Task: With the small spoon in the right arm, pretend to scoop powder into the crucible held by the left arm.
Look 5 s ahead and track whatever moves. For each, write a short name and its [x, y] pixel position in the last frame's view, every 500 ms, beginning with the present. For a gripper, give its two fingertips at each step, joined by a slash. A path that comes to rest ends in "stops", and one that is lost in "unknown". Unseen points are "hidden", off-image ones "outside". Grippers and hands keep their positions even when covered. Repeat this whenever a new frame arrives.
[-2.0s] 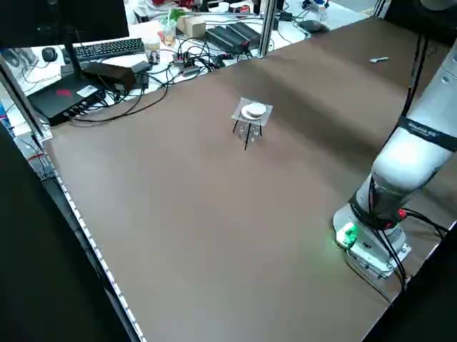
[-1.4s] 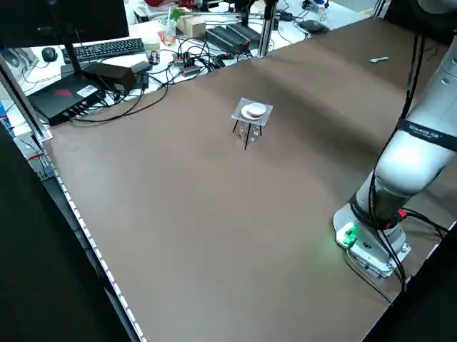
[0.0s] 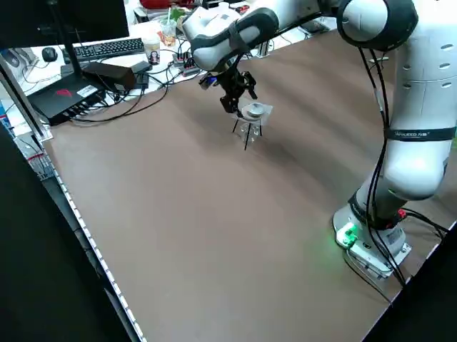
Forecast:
small white crucible: [256, 110] [256, 110] [256, 110] [257, 109] [258, 109] [271, 93] [293, 74] [321, 60] [331, 58] stops
small spoon: [379, 60] [379, 60] [379, 60] [379, 60] [379, 60] [381, 60] [380, 62] [373, 69] [366, 78] [359, 80] [352, 81]
left gripper: [241, 116]/[256, 98] [245, 116]/[257, 102] [249, 115]/[258, 106] [251, 115]/[258, 108] [253, 114]/[257, 109] [266, 98]/[269, 94] [288, 80]/[290, 76] [316, 65]/[318, 62] [326, 63]/[328, 60] stops
right gripper: outside outside [376, 62]/[382, 58] [376, 62]/[382, 58] [377, 61]/[381, 58] [380, 61]/[384, 58] [381, 64]/[384, 61] [376, 70]/[379, 68] [368, 80]/[371, 77] [362, 81]/[364, 78] [356, 82]/[358, 80]

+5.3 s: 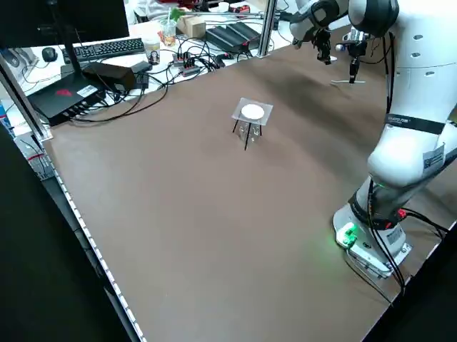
small white crucible: [331, 59] [336, 60] [337, 61] [337, 61] [336, 61] [335, 60] [329, 59] [314, 58] [300, 61] [283, 77] [267, 92]
small spoon: [348, 82] [349, 63] [355, 50] [360, 44] [360, 47] [359, 50] [360, 51] [364, 48] [368, 47] [373, 52] [378, 56]
left gripper: [327, 65]/[329, 62] [333, 65]/[335, 62] [335, 66]/[336, 62] [334, 66]/[335, 63] [333, 66]/[335, 62] [332, 65]/[334, 62] [326, 64]/[328, 61] [311, 63]/[313, 59] [296, 66]/[298, 62] [278, 82]/[281, 78] [261, 98]/[264, 94]
right gripper: [351, 83]/[353, 81] [351, 66]/[353, 63] [358, 53]/[360, 50] [365, 47]/[366, 43] [363, 49]/[363, 46] [362, 51]/[361, 48] [363, 52]/[362, 48] [369, 49]/[370, 45] [375, 48]/[376, 44] [377, 52]/[379, 49] [379, 57]/[382, 54]

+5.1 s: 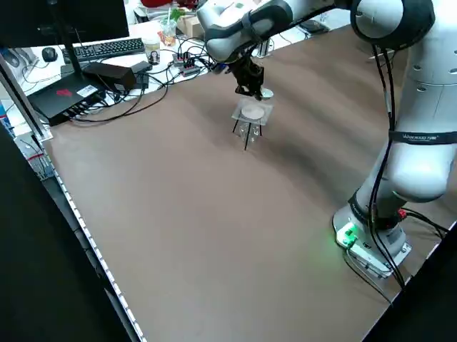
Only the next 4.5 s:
small white crucible: [265, 94] [261, 104] [258, 109] stops
left gripper: [258, 100]/[261, 96] [255, 109]/[258, 106] [253, 114]/[257, 110] [248, 112]/[256, 106] [237, 102]/[252, 92] [228, 87]/[249, 75] [230, 54]/[250, 45] [240, 36]/[261, 29] [251, 21]/[272, 15] [253, 21]/[276, 15]

